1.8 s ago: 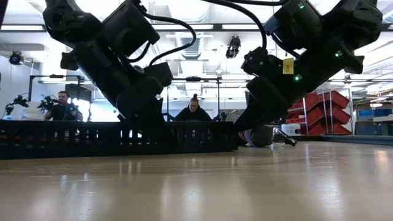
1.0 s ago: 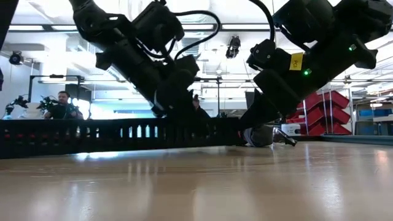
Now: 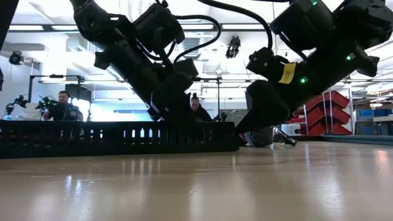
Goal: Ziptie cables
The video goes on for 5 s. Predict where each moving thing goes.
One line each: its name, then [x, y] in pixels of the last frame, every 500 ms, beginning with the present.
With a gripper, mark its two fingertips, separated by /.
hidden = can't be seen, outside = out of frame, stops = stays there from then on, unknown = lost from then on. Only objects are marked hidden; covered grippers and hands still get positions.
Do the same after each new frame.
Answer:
left gripper: [203, 140]/[197, 136] [209, 137]/[203, 134] [214, 134]/[208, 132] [220, 131]/[214, 130] [221, 131]/[215, 130] [224, 130]/[218, 129] [217, 124]/[210, 124] [204, 94]/[196, 103] [92, 93]/[90, 90] [18, 94]/[36, 101] [15, 135]/[28, 134]
right gripper: [233, 133]/[235, 130] [233, 133]/[235, 130] [233, 133]/[235, 130] [233, 133]/[235, 130] [235, 133]/[236, 130] [239, 132]/[240, 130] [237, 123]/[238, 122] [230, 116]/[233, 119] [209, 93]/[211, 95] [185, 80]/[188, 85] [155, 90]/[158, 93]

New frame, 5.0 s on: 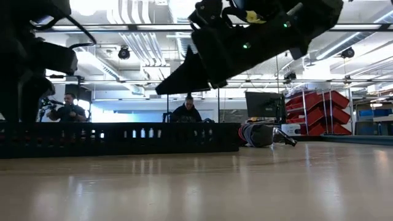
black slotted cable tray: [115, 139] [179, 139] [179, 139] [179, 139] [181, 139] [184, 139] stops
bundle of red, yellow and blue cables: [88, 141] [154, 141] [154, 141] [154, 141] [159, 141] [162, 141] stops
left gripper: [15, 135]/[28, 134] [118, 114]/[114, 117] [33, 92]/[45, 101] [17, 154]/[23, 151] [56, 153]/[56, 149] [77, 155]/[73, 149] [68, 153]/[70, 147] [59, 152]/[66, 146] [76, 155]/[73, 149] [81, 155]/[76, 149] [80, 155]/[76, 149]
right gripper: [155, 90]/[158, 93] [141, 84]/[144, 88] [110, 95]/[120, 102] [99, 112]/[103, 117] [96, 122]/[99, 125] [93, 128]/[96, 130] [91, 128]/[95, 130] [90, 128]/[93, 130] stops

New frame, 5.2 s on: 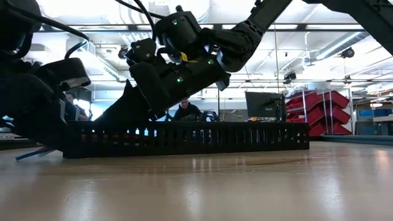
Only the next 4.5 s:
bundle of red, yellow and blue cables: [162, 141] [161, 141] [157, 142] [151, 142] stops
left gripper: [80, 155]/[76, 149] [75, 154]/[74, 148] [72, 141]/[76, 134] [87, 38]/[102, 69] [127, 21]/[129, 45] [119, 33]/[120, 52] [98, 45]/[103, 64] [99, 50]/[104, 68] [101, 54]/[105, 73] [103, 59]/[107, 77]
right gripper: [88, 128]/[91, 130] [90, 114]/[97, 120] [100, 88]/[109, 97] [176, 50]/[175, 63] [257, 26]/[249, 41] [288, 25]/[280, 42] [308, 29]/[299, 48] [306, 35]/[300, 49] [304, 41]/[300, 49] [302, 47]/[301, 50]

